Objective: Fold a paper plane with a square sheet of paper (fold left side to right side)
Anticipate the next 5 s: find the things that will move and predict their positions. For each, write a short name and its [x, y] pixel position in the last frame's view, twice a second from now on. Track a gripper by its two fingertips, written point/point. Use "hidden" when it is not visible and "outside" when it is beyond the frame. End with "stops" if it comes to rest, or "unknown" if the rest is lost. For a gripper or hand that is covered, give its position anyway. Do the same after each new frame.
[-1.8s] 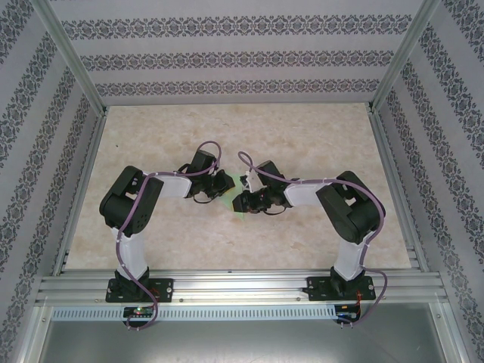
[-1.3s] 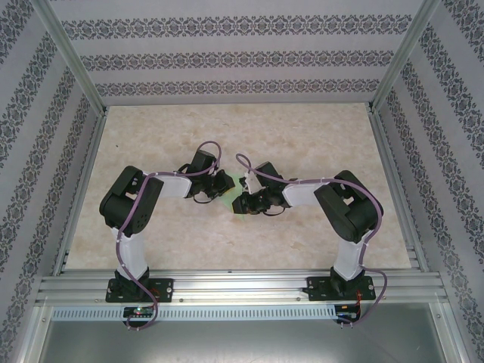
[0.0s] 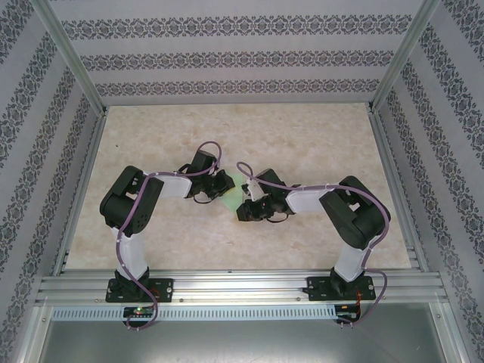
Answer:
robot's left gripper: [231, 188]/[233, 187] [231, 188]/[233, 187] [231, 188]/[233, 187] [231, 188]/[233, 187] [232, 188]/[234, 186] [231, 184]/[234, 182] [240, 200]/[242, 198] [240, 204]/[242, 203] [239, 204]/[241, 202] [240, 199]/[243, 198] [241, 195]/[244, 192]
robot's right gripper: [237, 220]/[239, 220] [238, 221]/[241, 221] [233, 208]/[235, 209] [239, 214]/[239, 214] [240, 216]/[241, 216] [241, 216]/[241, 216] [241, 216]/[241, 216] [240, 216]/[241, 216] [240, 217]/[241, 217] [240, 214]/[240, 214] [239, 210]/[239, 210]

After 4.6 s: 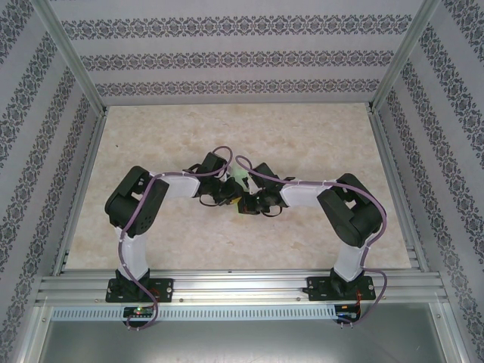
robot's left gripper: [240, 198]/[243, 196] [241, 194]/[244, 192] [235, 182]/[239, 180] [239, 177]/[242, 175] [223, 162]/[227, 159] [230, 169]/[234, 166] [242, 176]/[245, 173] [241, 171]/[245, 169] [239, 164]/[244, 161] [227, 156]/[235, 151] [215, 174]/[224, 169]
robot's right gripper: [239, 213]/[240, 213] [239, 210]/[239, 210] [239, 210]/[239, 210] [239, 210]/[239, 210] [239, 211]/[239, 211] [238, 211]/[238, 211] [238, 211]/[238, 211] [238, 211]/[238, 211] [238, 212]/[238, 212] [238, 213]/[239, 213] [258, 186]/[268, 186]

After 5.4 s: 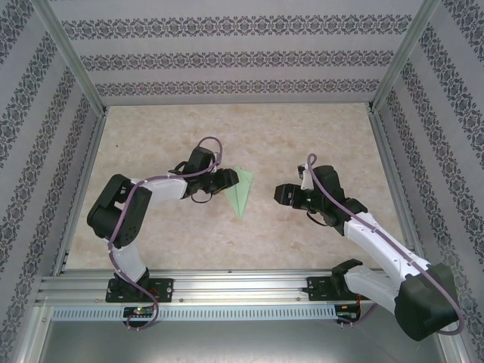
light green paper sheet: [239, 189] [240, 190] [243, 189] [239, 157] [240, 147] [242, 146] [244, 154] [250, 168] [248, 185] [248, 191] [248, 191]
robot's left gripper: [229, 186]/[237, 181] [235, 182]/[243, 178] [245, 180]/[245, 180] [242, 143]/[242, 143] [240, 132]/[240, 132] [241, 134]/[241, 133] [229, 145]/[236, 139] [153, 169]/[170, 160] [131, 181]/[151, 169] [146, 181]/[168, 169] [202, 189]/[218, 180]
robot's right gripper: [274, 193]/[286, 195] [279, 191]/[290, 194] [277, 192]/[290, 196] [271, 177]/[281, 184] [242, 179]/[247, 183] [238, 172]/[239, 173] [242, 179]/[242, 179] [260, 192]/[260, 192] [259, 202]/[259, 201] [241, 226]/[254, 212] [253, 201]/[273, 196]

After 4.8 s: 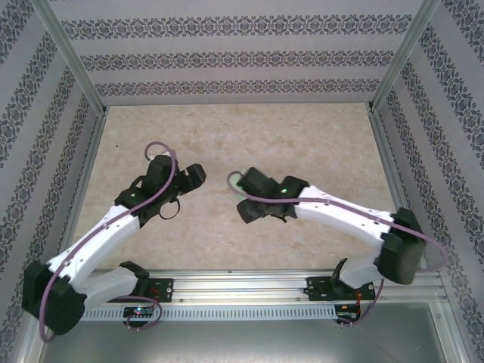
light green paper sheet: [248, 191] [248, 191] [249, 191] [249, 189] [249, 185] [249, 189] [249, 195] [253, 205] [256, 207] stops
robot's left gripper: [181, 182]/[200, 172] [220, 195]/[233, 186] [235, 189]/[242, 183] [243, 185]/[243, 184] [241, 177]/[241, 177] [240, 183]/[240, 183] [235, 184]/[241, 187] [223, 196]/[236, 202] [242, 221]/[256, 231] stops
robot's right gripper: [245, 212]/[263, 201] [257, 198]/[273, 198] [258, 198]/[273, 198] [269, 188]/[279, 191] [265, 183]/[269, 181] [259, 189]/[260, 186] [255, 194]/[255, 194] [258, 200]/[258, 200] [259, 202]/[260, 203] stops

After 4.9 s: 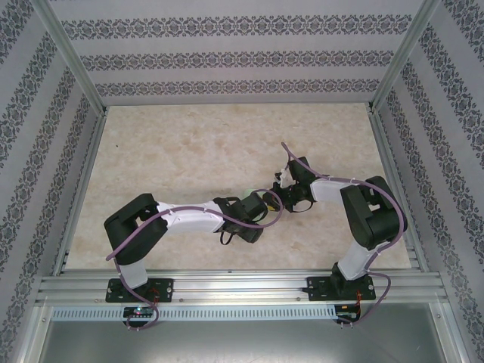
robot's left gripper: [241, 224]/[254, 233] [243, 224]/[256, 233] [243, 223]/[257, 234] [241, 225]/[254, 236] [244, 226]/[253, 234] [247, 229]/[248, 230] [245, 229]/[246, 229] [243, 228]/[243, 228] [245, 223]/[246, 223] [248, 221]/[248, 221] [251, 223]/[251, 223]
robot's right gripper: [260, 205]/[260, 205] [260, 206]/[261, 206] [261, 206]/[261, 206] [261, 207]/[261, 207] [261, 207]/[261, 207] [260, 205]/[263, 207] [274, 183]/[284, 192] [269, 197]/[280, 205] [254, 205]/[265, 211] [249, 206]/[259, 211] [250, 207]/[258, 210]

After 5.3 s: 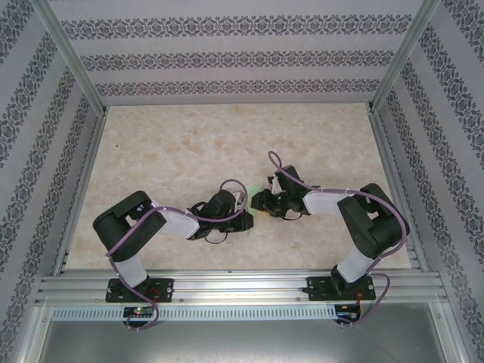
robot's left gripper: [251, 222]/[253, 222] [246, 218]/[254, 217] [238, 202]/[244, 199] [245, 201]/[249, 199] stops

